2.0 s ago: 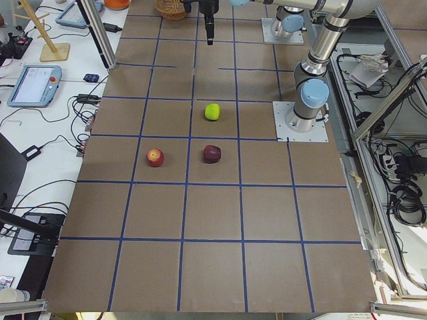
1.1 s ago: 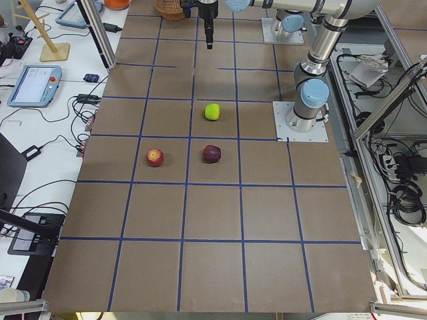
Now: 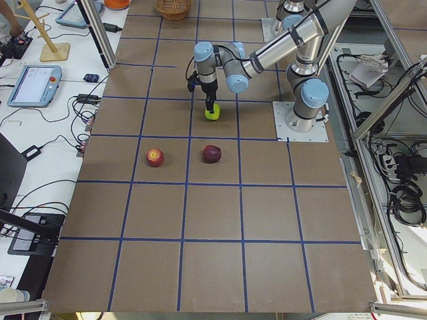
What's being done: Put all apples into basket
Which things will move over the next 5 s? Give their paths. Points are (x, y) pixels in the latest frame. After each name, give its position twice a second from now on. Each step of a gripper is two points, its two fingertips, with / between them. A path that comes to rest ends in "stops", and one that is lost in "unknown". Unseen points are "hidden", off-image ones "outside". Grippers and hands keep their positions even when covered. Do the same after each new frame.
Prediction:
green apple: (212, 111) (207, 105) (201, 98) (198, 83) (194, 68) (193, 64) stops
robot's left gripper: (212, 113)/(214, 100) (214, 118)/(216, 106) (206, 105)/(205, 93) (199, 73)/(196, 63) (198, 67)/(194, 56) (194, 67)/(191, 56) (191, 89)/(194, 77) (195, 120)/(201, 106) (204, 151)/(210, 135) (210, 159)/(216, 144) (209, 163)/(214, 148)
robot's right gripper: outside outside outside outside outside outside (191, 22)/(190, 13) (190, 54)/(188, 44) (196, 65)/(193, 56) (197, 69)/(194, 60) (195, 69)/(192, 60)

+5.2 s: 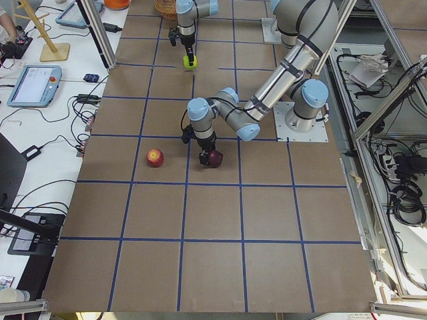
green apple: (190, 61) (180, 25) (173, 0) hidden hidden hidden hidden hidden hidden hidden hidden
dark red apple: (214, 159) (215, 159) (212, 148) (199, 112) (193, 90) (192, 78) (191, 65) stops
robot's left gripper: (208, 165)/(213, 150) (207, 166)/(212, 153) (209, 164)/(213, 152) (195, 129)/(196, 117) (186, 80)/(185, 70) (190, 68)/(188, 58) (192, 69)/(190, 58) (188, 65)/(186, 53) (167, 80)/(168, 67) (152, 128)/(158, 114) (148, 159)/(156, 144)
robot's right gripper: (191, 64)/(189, 56) (174, 23)/(176, 15) outside outside outside outside outside (177, 2)/outside (177, 26)/(180, 18) (179, 55)/(184, 46) (184, 66)/(189, 57)

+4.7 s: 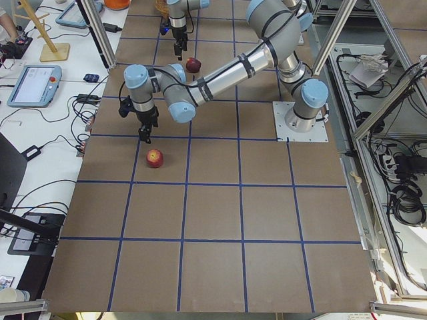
dark red apple: (193, 65) (193, 65) (193, 65) (187, 54) (182, 43) hidden hidden hidden hidden (164, 3) (166, 4)
red-yellow apple: (155, 157) (155, 157) (155, 157) (162, 139) (169, 120) (182, 94) (195, 68) stops
robot's left gripper: (149, 142)/(156, 127) (149, 162)/(156, 146) (152, 167)/(159, 151) (155, 160)/(160, 147) (169, 127)/(171, 114) (185, 84)/(183, 74) (199, 69)/(197, 60) (198, 65)/(196, 54) (206, 58)/(205, 47) (213, 48)/(211, 36) (212, 48)/(213, 35)
robot's right gripper: (181, 60)/(186, 51) (185, 67)/(190, 58) (190, 70)/(194, 60) (191, 69)/(194, 61) (179, 46)/(184, 39) (178, 5)/outside outside outside outside outside (178, 19)/(180, 9)

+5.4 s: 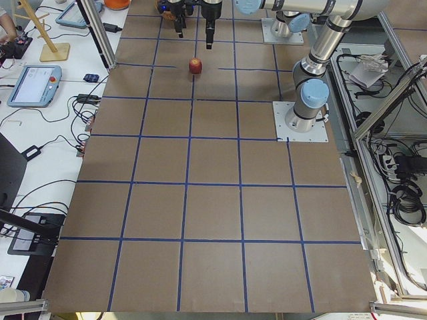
red-yellow apple: (195, 66) (195, 66) (195, 66) (195, 66) (195, 66) hidden hidden hidden hidden (176, 1) (175, 1)
robot's right gripper: (182, 38)/(185, 29) (187, 56)/(189, 46) (191, 66)/(193, 57) (193, 69)/(196, 60) (197, 71)/(198, 62) (188, 56)/(190, 49) (175, 18)/(179, 11) outside outside outside outside

